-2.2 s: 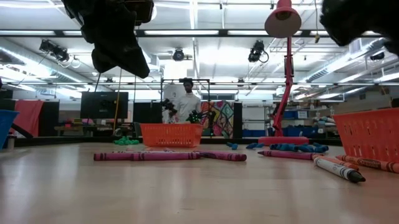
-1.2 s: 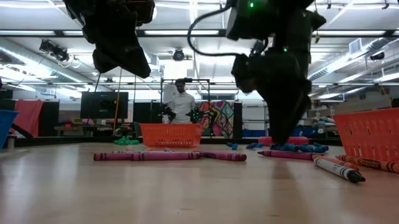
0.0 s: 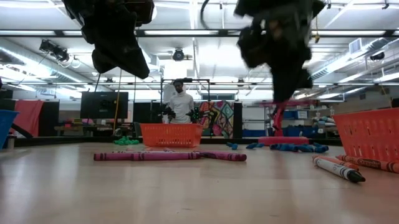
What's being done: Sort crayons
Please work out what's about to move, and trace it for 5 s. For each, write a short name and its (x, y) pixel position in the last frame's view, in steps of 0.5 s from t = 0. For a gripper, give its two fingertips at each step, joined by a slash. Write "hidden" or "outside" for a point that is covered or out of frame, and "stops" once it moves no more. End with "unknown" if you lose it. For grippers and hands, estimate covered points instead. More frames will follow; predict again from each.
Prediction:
magenta crayon: (292, 103) (328, 64) hidden hidden hidden hidden hidden hidden hidden hidden hidden
magenta crayon: (221, 156) (221, 156) (221, 156) (221, 156) (221, 156) (221, 156) (221, 156) (224, 156) (228, 155) (245, 156) (258, 157)
robot's left gripper: (146, 77)/(147, 74) (146, 78)/(146, 75) (145, 78)/(146, 75) (145, 78)/(145, 76) (147, 78)/(148, 76) (147, 78)/(148, 76) (120, 62)/(121, 59) stops
robot's right gripper: (281, 99)/(282, 101) (388, 57)/(388, 59) outside outside (367, 47)/(370, 55) (260, 45)/(264, 54) (216, 109)/(220, 114) (220, 151)/(224, 153) (229, 161)/(231, 162) (234, 139)/(234, 139) (261, 118)/(261, 121)

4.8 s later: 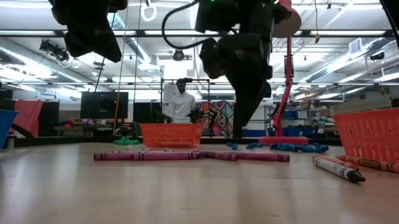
magenta crayon: (259, 157) (257, 157) (257, 157) (251, 158) (245, 159) (239, 159) (236, 160) (234, 160) (234, 160) (235, 160) (238, 160)
magenta crayon: (216, 156) (216, 156) (216, 156) (212, 156) (208, 156) stops
magenta crayon: (167, 156) (167, 156) (167, 156) (164, 157) (160, 157) stops
robot's left gripper: (119, 61)/(119, 58) (120, 61)/(120, 57) (122, 59)/(122, 55) (121, 59)/(122, 56) (121, 59)/(122, 56) (121, 59)/(121, 56) (121, 60)/(121, 56) (121, 68)/(122, 64) (158, 111)/(161, 108) (223, 105)/(229, 102) (207, 134)/(213, 132)
robot's right gripper: (243, 124)/(243, 124) (256, 119)/(256, 121) (250, 146)/(251, 145) (254, 165)/(255, 163) (254, 160)/(254, 160) (247, 135)/(247, 135) (230, 125)/(233, 129) (266, 102)/(268, 107) (277, 54)/(276, 59) (305, 20)/(297, 28) outside/(317, 11)

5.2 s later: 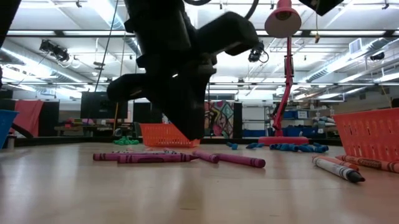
gray-wrapped dark crayon: (144, 154) (144, 154) (144, 154) (144, 154) (144, 154) (142, 154) (142, 154) (142, 154) (140, 154) (138, 154) (164, 119)
robot's left gripper: (194, 139)/(200, 138) (194, 129)/(197, 128) (181, 130)/(182, 131) (158, 138)/(158, 140) (162, 144)/(162, 146) (164, 149)/(164, 151) (164, 139)/(164, 143) (155, 147)/(154, 152) (141, 166)/(140, 170) (142, 166)/(142, 166) (170, 116)/(171, 116)
robot's right gripper: (336, 1)/(321, 14) outside outside outside/(314, 3) outside/(306, 6) outside/(304, 8) outside/(301, 7) outside/(301, 7) outside/(300, 8) outside/(302, 8) (303, 4)/(293, 14)

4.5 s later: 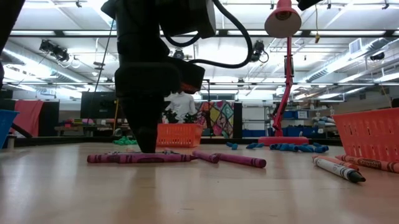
gray-wrapped dark crayon: (138, 154) (164, 119) (183, 107) hidden hidden hidden hidden hidden hidden hidden hidden
robot's left gripper: (142, 166)/(142, 166) (170, 116)/(171, 116) (187, 107)/(189, 106) (185, 109)/(187, 108) (178, 119)/(181, 118) (172, 116)/(182, 110) (181, 101)/(192, 99) (167, 96)/(180, 90) (164, 94)/(173, 88) (112, 69)/(108, 65) (123, 12)/(122, 2)
robot's right gripper: outside/(302, 8) (303, 4)/(293, 14) (303, 3)/(293, 13) (303, 3)/(293, 13) (298, 8)/(289, 17) (296, 8)/(288, 17) (302, 2)/(292, 13) outside/(310, 7) (321, 45)/(317, 63) (364, 67)/(334, 87) (333, 117)/(299, 116)

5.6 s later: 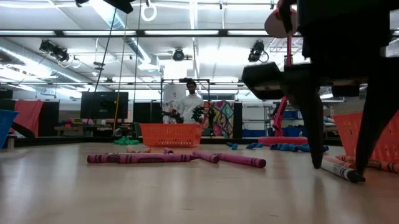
gray-wrapped dark crayon: (339, 170) (338, 171) (302, 135) (267, 98) (250, 87) (230, 63) (222, 52) (218, 50) (216, 49) (215, 51) (205, 65)
orange crayon: (337, 163) (360, 165) (364, 165) (368, 164) stops
robot's left gripper: (131, 12)/(133, 1) (134, 7)/outside (134, 7)/outside (135, 23)/(140, 13) (148, 31)/(152, 25) (172, 37)/(170, 29) (196, 41)/(198, 33) (202, 46)/(204, 39) (203, 45)/(204, 40) (203, 46)/(203, 44) (197, 63)/(198, 62)
robot's right gripper: (361, 174)/(321, 167) (335, 178)/(323, 176) (292, 150)/(287, 149) (267, 99)/(263, 98) (255, 82)/(252, 83) (221, 56)/(220, 57) (217, 48)/(216, 50) (211, 44)/(210, 46) (210, 43)/(209, 45) (210, 43)/(209, 47) (235, 39)/(232, 47)

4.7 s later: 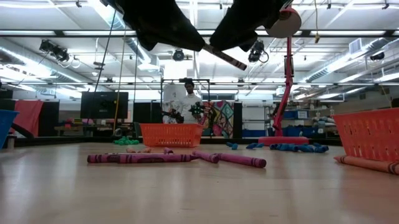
magenta crayon: (239, 160) (239, 160) (239, 160) (239, 160) (239, 160) (239, 160) (239, 160) (239, 160) (239, 160) (310, 157) (317, 158)
gray-wrapped dark crayon: (214, 52) (199, 75) (180, 91) (171, 108) hidden hidden hidden hidden hidden hidden hidden
robot's left gripper: (202, 48)/(203, 46) (193, 72)/(194, 71) (170, 87)/(170, 87) (168, 111)/(168, 112) (167, 117)/(167, 118) (181, 92)/(180, 87) (168, 80)/(168, 72) (117, 73)/(119, 56) (100, 51)/(98, 35) (90, 47)/(86, 32) (96, 53)/(90, 40)
robot's right gripper: (214, 43)/(212, 50) (259, 25)/(255, 34) (290, 12)/(282, 21) (247, 38)/(247, 41) (222, 60)/(228, 66) (224, 79)/(231, 88) (232, 107)/(240, 113) (229, 129)/(238, 132) (214, 147)/(223, 147) (236, 156)/(243, 157) (273, 130)/(279, 132)

